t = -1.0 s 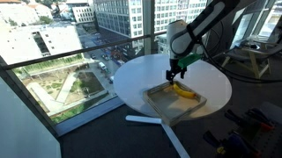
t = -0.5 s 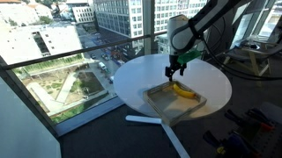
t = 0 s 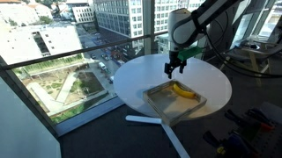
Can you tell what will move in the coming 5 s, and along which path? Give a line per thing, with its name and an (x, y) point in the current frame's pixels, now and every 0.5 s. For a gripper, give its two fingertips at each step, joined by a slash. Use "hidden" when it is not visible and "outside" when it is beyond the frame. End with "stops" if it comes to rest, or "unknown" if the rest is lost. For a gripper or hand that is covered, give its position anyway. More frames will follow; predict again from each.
gripper: (181, 73)/(171, 78) (183, 72)/(173, 77) (187, 69)/(175, 75) (188, 67)/(177, 72) (190, 64)/(178, 69) (191, 61)/(179, 66) (193, 60)/(181, 64) (197, 58)/(184, 62) (202, 57)/(189, 61) (206, 56)/(193, 61) (211, 56)/(197, 60)

